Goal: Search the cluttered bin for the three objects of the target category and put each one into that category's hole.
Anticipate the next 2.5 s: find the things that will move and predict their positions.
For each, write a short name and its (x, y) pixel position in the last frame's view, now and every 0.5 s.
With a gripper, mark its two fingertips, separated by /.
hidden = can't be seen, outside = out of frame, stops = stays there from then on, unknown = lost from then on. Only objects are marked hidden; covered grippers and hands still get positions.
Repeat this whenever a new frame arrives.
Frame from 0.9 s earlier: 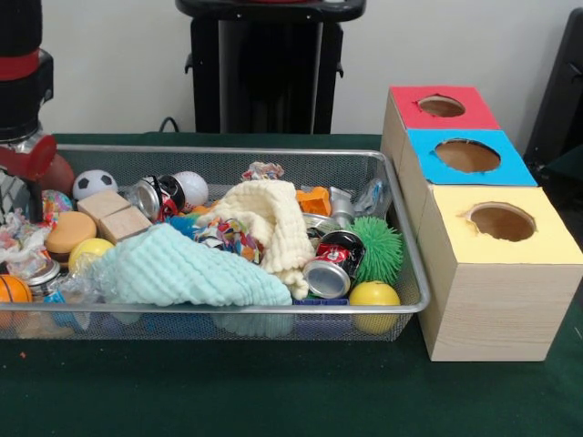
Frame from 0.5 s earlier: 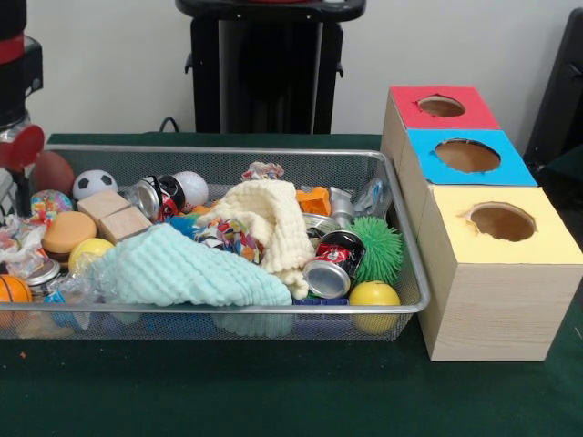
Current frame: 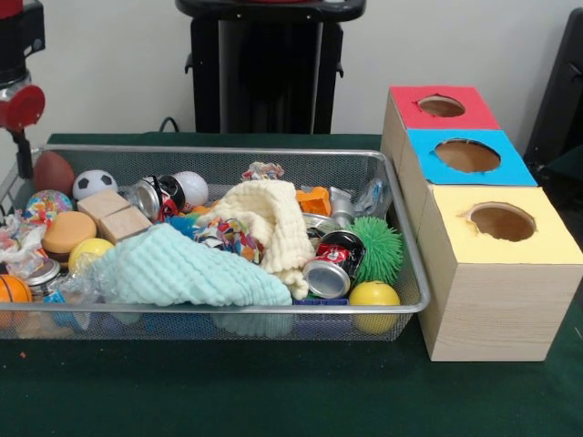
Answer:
gripper: (14, 176)/outside (77, 150)/(52, 139) (128, 165)/(103, 153) (135, 175)/(108, 164) (96, 185)/(66, 180) (72, 191)/(39, 192)

